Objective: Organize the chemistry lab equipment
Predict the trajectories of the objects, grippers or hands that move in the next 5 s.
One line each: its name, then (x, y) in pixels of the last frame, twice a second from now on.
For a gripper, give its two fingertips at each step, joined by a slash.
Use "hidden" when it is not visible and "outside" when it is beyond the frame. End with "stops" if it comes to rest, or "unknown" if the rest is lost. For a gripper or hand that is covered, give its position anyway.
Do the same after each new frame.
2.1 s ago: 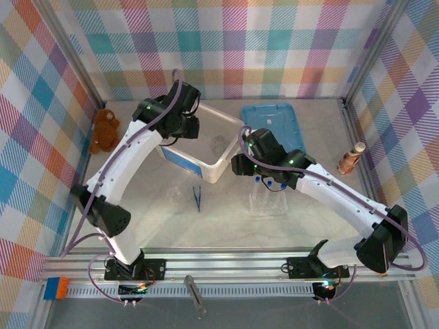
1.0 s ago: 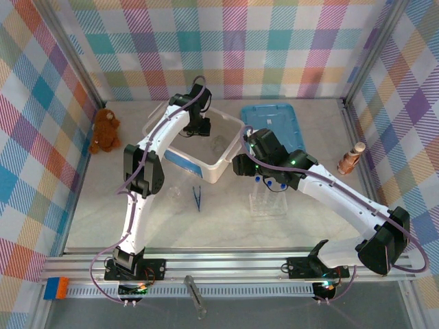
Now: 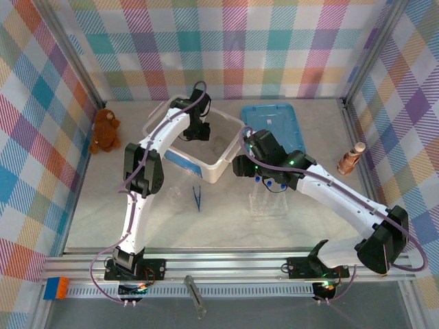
robot's left gripper: (198, 138)/(204, 139) (196, 141)/(205, 142) (195, 135)/(206, 136) (184, 129)/(197, 130) (163, 181)/(177, 183) (164, 192)/(178, 193) (165, 191)/(180, 189) (166, 195)/(181, 190) (169, 197)/(182, 192) (170, 196)/(180, 192) (159, 181)/(170, 177)
robot's right gripper: (236, 165)/(249, 163) (236, 166)/(249, 164) (237, 166)/(249, 164) (237, 165)/(250, 163) (235, 167)/(250, 165) (229, 172)/(246, 168) stops

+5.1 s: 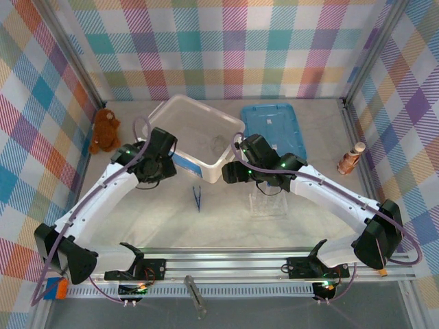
robot's left gripper: (157, 173)/(168, 169) (160, 136)/(171, 132) (172, 129)/(182, 125) (172, 137)/(181, 134) (175, 142)/(184, 140) (176, 146)/(186, 143) (175, 147)/(188, 143) (174, 137)/(189, 132) (162, 121)/(179, 117) (139, 144)/(156, 138) (132, 147)/(149, 140)
robot's right gripper: (226, 173)/(243, 169) (226, 170)/(243, 167) (227, 172)/(244, 168) (229, 172)/(247, 169) (229, 172)/(247, 169) (229, 172)/(246, 169) (229, 172)/(246, 169) (224, 167)/(244, 163) (195, 191)/(213, 183) (183, 201)/(198, 194) (190, 203)/(203, 197)

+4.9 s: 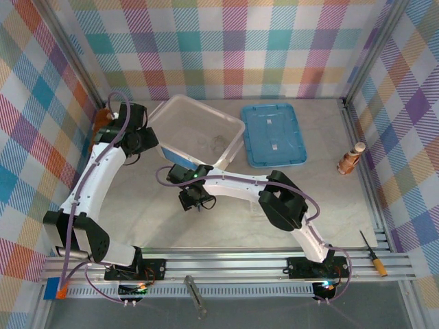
blue tweezers: (198, 198) (198, 198) (198, 198) (198, 199) (196, 195) (194, 190) (195, 177) (202, 153) (206, 138) hidden hidden
robot's left gripper: (132, 147)/(149, 140) (132, 147)/(149, 140) (132, 146)/(148, 138) (133, 147)/(149, 140) (133, 148)/(149, 141) (132, 148)/(148, 140) (127, 148)/(142, 139) (130, 155)/(145, 146) (133, 158)/(148, 150) stops
robot's right gripper: (189, 203)/(203, 197) (193, 201)/(205, 196) (195, 200)/(203, 196) (194, 200)/(201, 196) (194, 200)/(199, 197) (194, 198)/(198, 196) (183, 176)/(188, 173) (186, 138)/(190, 135) (199, 144)/(202, 142) (193, 155)/(197, 152) (193, 161)/(200, 155)

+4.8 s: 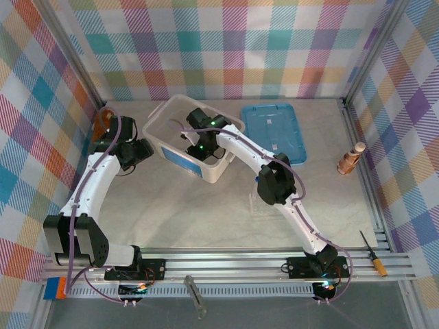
white plastic bin: (194, 139) (193, 140) (193, 140) (193, 140) (193, 140) (193, 141) (191, 145) (190, 149) stops
clear plastic funnel: (183, 145) (183, 145) (183, 145) (183, 145) (183, 145) (182, 146) hidden hidden hidden hidden (178, 157)
small clear beaker: hidden hidden (202, 145) (202, 145) (201, 146) (201, 146) hidden hidden hidden hidden (197, 154)
robot's left gripper: (132, 160)/(147, 152) (131, 160)/(146, 151) (134, 158)/(149, 150) (148, 138)/(164, 133) (170, 128)/(185, 124) (174, 140)/(188, 138) (180, 154)/(195, 151) (189, 159)/(203, 156) (196, 160)/(210, 156) (196, 158)/(210, 154) (156, 149)/(171, 144)
robot's right gripper: (194, 161)/(198, 158) (192, 161)/(201, 153) (194, 132)/(208, 123) (257, 123)/(277, 129) (275, 150)/(290, 165) (274, 160)/(283, 178) (270, 160)/(278, 177) (270, 153)/(277, 171) (271, 145)/(276, 162) (275, 139)/(279, 155) (271, 145)/(275, 162)

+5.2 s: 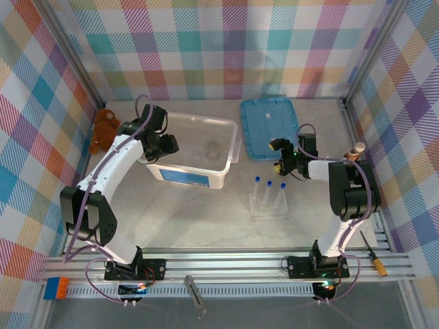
blue plastic lid: (272, 129) (272, 129) (270, 125) (269, 122) (269, 119) (271, 118) (273, 110) (273, 83) (237, 73) (194, 96) (195, 104)
robot's left gripper: (158, 154)/(172, 149) (162, 160)/(176, 155) (166, 161)/(180, 155) (166, 160)/(180, 154) (164, 159)/(178, 153) (161, 157)/(175, 151) (160, 156)/(175, 150) (159, 144)/(173, 137) (161, 142)/(176, 132) (156, 135)/(173, 117) (158, 122)/(164, 106)
robot's right gripper: (270, 146)/(275, 163) (270, 143)/(274, 160) (272, 138)/(275, 155) (272, 132)/(273, 147) (273, 131)/(274, 141) (276, 137)/(277, 139) (279, 130)/(280, 131) (287, 111)/(288, 112) (260, 107)/(263, 106) (230, 119)/(232, 117) (221, 120)/(222, 118)

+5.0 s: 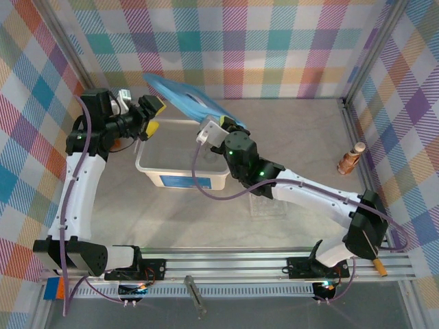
blue plastic lid: (195, 104) (187, 107) (179, 110) (179, 105) (175, 93) (169, 84) (169, 84) (171, 86) (171, 90) (171, 94) (171, 99)
robot's left gripper: (158, 123)/(164, 106) (155, 113)/(157, 97) (157, 104)/(157, 101) (158, 101)/(157, 98) (153, 89)/(153, 86) (148, 84)/(147, 81) (146, 85)/(146, 82) (149, 85)/(149, 83) (156, 91)/(156, 88) (158, 95)/(158, 93) (159, 105)/(159, 103)
robot's right gripper: (221, 120)/(222, 118) (211, 125)/(212, 124) (205, 130)/(206, 128) (203, 130)/(207, 123) (209, 130)/(225, 114) (260, 104)/(279, 110) (235, 115)/(238, 131) (217, 114)/(218, 130) (201, 112)/(201, 120) (203, 111)/(202, 114) (205, 110)/(205, 112)

